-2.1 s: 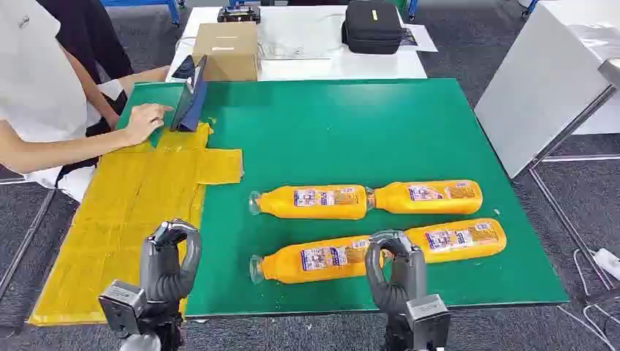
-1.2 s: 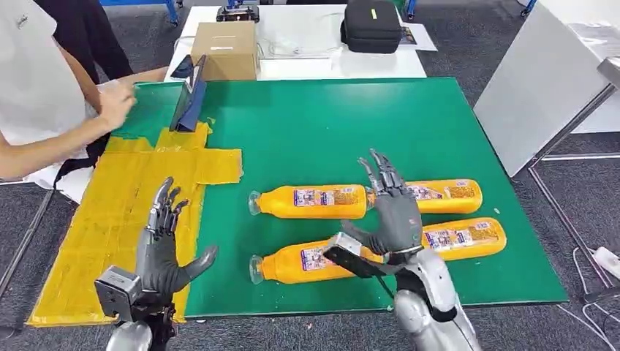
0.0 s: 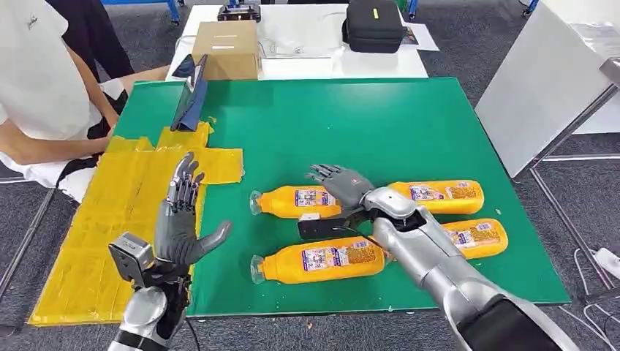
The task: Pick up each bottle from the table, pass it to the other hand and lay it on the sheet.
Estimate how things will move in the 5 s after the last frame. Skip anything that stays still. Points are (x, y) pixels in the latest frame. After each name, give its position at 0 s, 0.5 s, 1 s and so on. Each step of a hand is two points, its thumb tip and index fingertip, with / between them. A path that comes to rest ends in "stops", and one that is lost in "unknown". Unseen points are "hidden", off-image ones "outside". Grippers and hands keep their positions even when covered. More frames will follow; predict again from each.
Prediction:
orange detergent bottle: (312, 202) (315, 202) (314, 189) (311, 167) (325, 146) (291, 165) (244, 194) (208, 212) (190, 215) (158, 201) (168, 193)
left robot hand: (230, 223)/(203, 175) (236, 220)/(212, 172) (240, 221)/(216, 173) (242, 223)/(218, 175) (241, 222)/(218, 175) (244, 225)/(225, 176) (248, 229)/(235, 177) (246, 232)/(238, 181) (233, 232)/(232, 188) (207, 209)/(207, 175) (188, 214)/(178, 165)
right robot hand: (327, 214)/(307, 175) (332, 215)/(317, 181) (335, 208)/(326, 172) (336, 195)/(334, 151) (335, 187)/(346, 144) (305, 206)/(314, 159) (269, 232)/(271, 180) (242, 249)/(238, 192) (231, 252)/(221, 192) (226, 264)/(220, 193) (253, 237)/(275, 161)
human hand: outside outside outside outside (118, 116)/(122, 109) (133, 118)/(142, 107) (152, 120)/(168, 106) (152, 121)/(168, 107) (124, 120)/(129, 112) outside outside

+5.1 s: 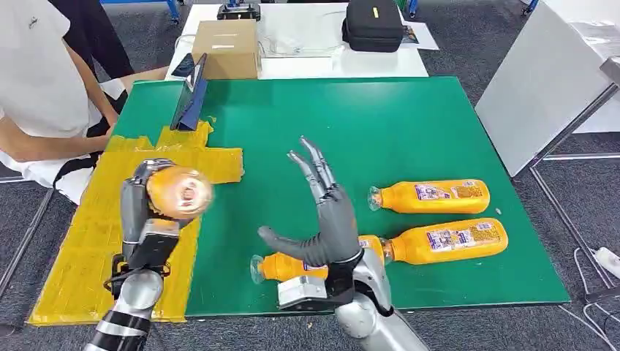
orange detergent bottle: (172, 192) (170, 205) (160, 204) (167, 202) (175, 194) (182, 167) (189, 141) (214, 53) (221, 55) stops
orange detergent bottle: (321, 261) (321, 261) (321, 261) (321, 261) (321, 261) (321, 261) (321, 261) (316, 244) (313, 236) (304, 205) (306, 191)
left robot hand: (184, 217)/(172, 164) (174, 222)/(178, 183) (164, 220)/(167, 181) (172, 218)/(176, 176) (184, 218)/(181, 174) (192, 219)/(166, 166) (201, 220)/(151, 159) (220, 227)/(178, 170) (224, 229)/(184, 172) (231, 238)/(201, 180) (237, 240)/(218, 181)
right robot hand: (260, 230)/(289, 153) (284, 228)/(312, 152) (296, 235)/(308, 166) (307, 250)/(292, 189) (324, 263)/(305, 206) (337, 276)/(319, 221) (351, 289)/(332, 237) (342, 266)/(331, 225) (338, 260)/(329, 218) (326, 242)/(333, 194) (322, 232)/(340, 182)
human hand: outside outside outside outside outside outside (172, 133)/(192, 154) (208, 46)/(232, 49) (212, 42)/(232, 44) (185, 42)/(203, 43) (105, 47)/(110, 43)

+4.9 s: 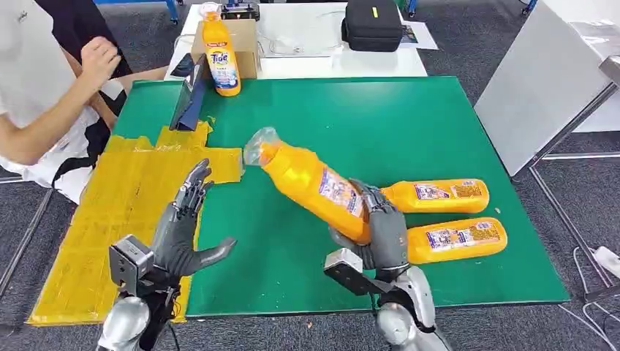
orange detergent bottle: (315, 189) (268, 198) (237, 204) (228, 206) (215, 196) (183, 183) (158, 187) (168, 203) stops
left robot hand: (234, 240)/(213, 182) (249, 236)/(238, 174) (256, 233)/(251, 172) (251, 233)/(248, 179) (245, 218)/(234, 170) (217, 202)/(205, 158) (185, 203)/(184, 161) (191, 217)/(194, 178) (194, 212)/(195, 167) (196, 216)/(196, 166) (222, 236)/(204, 177)
right robot hand: (330, 230)/(349, 180) (289, 242)/(305, 189) (261, 250)/(274, 194) (252, 252)/(265, 195) (251, 256)/(268, 193) (281, 253)/(319, 184) (318, 243)/(377, 175) (318, 237)/(362, 165) (315, 236)/(349, 166) (322, 232)/(350, 163) (362, 222)/(367, 157)
human hand: (105, 47)/(110, 43) outside outside outside outside outside outside outside outside outside (105, 122)/(112, 133)

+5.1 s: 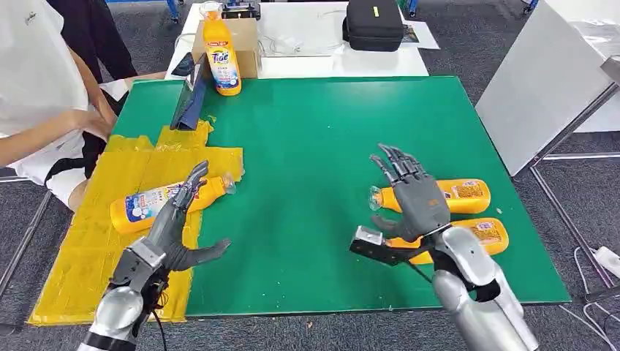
orange detergent bottle: (170, 204) (170, 203) (188, 113) (214, 68) stops
orange detergent bottle: (432, 196) (432, 196) (432, 196) (432, 195) (432, 195) (433, 196) (433, 196) (433, 198) (434, 203) (433, 206) (419, 193)
orange detergent bottle: (445, 241) (445, 241) (445, 245) (449, 255) (448, 255) (448, 253) (448, 253) stops
left robot hand: (229, 241)/(206, 180) (239, 259)/(224, 188) (242, 256)/(231, 185) (243, 255)/(235, 185) (244, 253)/(236, 184) (245, 251)/(238, 183) (245, 251)/(239, 183) (246, 250)/(240, 182) (250, 248)/(242, 180) (250, 247)/(243, 179) (255, 251)/(245, 184)
right robot hand: (372, 219)/(371, 156) (427, 194)/(421, 141) (435, 205)/(435, 161) (444, 215)/(437, 178) (444, 215)/(437, 179) (443, 214)/(438, 180) (441, 215)/(435, 180) (441, 218)/(432, 182) (441, 221)/(431, 187) (441, 222)/(431, 190) (421, 212)/(423, 174)
human hand: (105, 122)/(112, 133) (167, 176)/(182, 197) (174, 104)/(197, 116) (205, 60)/(229, 63) (201, 57)/(226, 61) (165, 82)/(183, 82) (117, 118)/(122, 112) outside outside outside outside

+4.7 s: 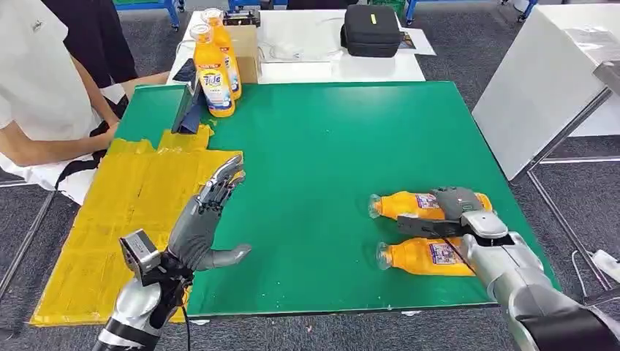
orange detergent bottle: (433, 207) (409, 183) (354, 192) (298, 202) (271, 212) (244, 223) (219, 222) (199, 204) (182, 190) (184, 192) (185, 194)
left robot hand: (250, 247)/(243, 179) (258, 254)/(247, 187) (267, 256)/(256, 188) (277, 258)/(264, 188) (273, 256)/(261, 193) (268, 253)/(258, 198) (251, 244)/(244, 194) (214, 224)/(213, 179) (185, 209)/(189, 166) (187, 210)/(192, 164) (189, 211)/(194, 163)
right robot hand: (441, 222)/(431, 190) (408, 206)/(418, 164) (348, 218)/(368, 177) (288, 230)/(318, 191) (273, 242)/(291, 193) (259, 254)/(263, 195) (262, 255)/(266, 188) (292, 237)/(314, 170) (325, 225)/(356, 158) (364, 233)/(380, 169) (403, 241)/(404, 181)

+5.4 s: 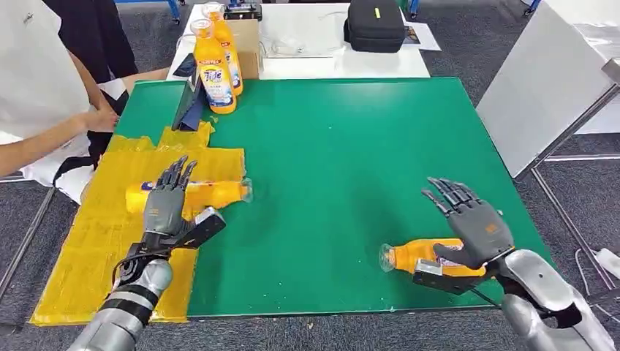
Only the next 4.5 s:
orange detergent bottle: (186, 196) (193, 183) (170, 129) (170, 121) (176, 126) (172, 133) (190, 107) (208, 84) (211, 81) (213, 78)
orange detergent bottle: (451, 258) (451, 258) (451, 258) (451, 251) (451, 242) (432, 223) (406, 201) (372, 192) (320, 198) (268, 204)
left robot hand: (191, 211)/(196, 162) (202, 225)/(165, 167) (206, 234)/(160, 175) (212, 236)/(167, 177) (218, 236)/(175, 178) (226, 241)/(185, 182) (246, 246)/(219, 188) (263, 245)/(246, 188) (271, 240)/(257, 182) (279, 236)/(267, 175)
right robot hand: (435, 247)/(422, 191) (483, 285)/(464, 224) (493, 294)/(477, 236) (478, 282)/(467, 230) (459, 266)/(453, 223) (432, 248)/(426, 203) (392, 225)/(415, 194) (352, 215)/(394, 193) (316, 228)/(342, 194) (279, 241)/(289, 195)
human hand: (113, 115)/(118, 122) (169, 141)/(176, 157) (161, 117)/(184, 132) (155, 107)/(181, 121) (155, 104)/(181, 119) (142, 91)/(165, 102) (159, 60)/(176, 56) (180, 41)/(193, 28) (188, 41)/(201, 29) (195, 41)/(210, 30)

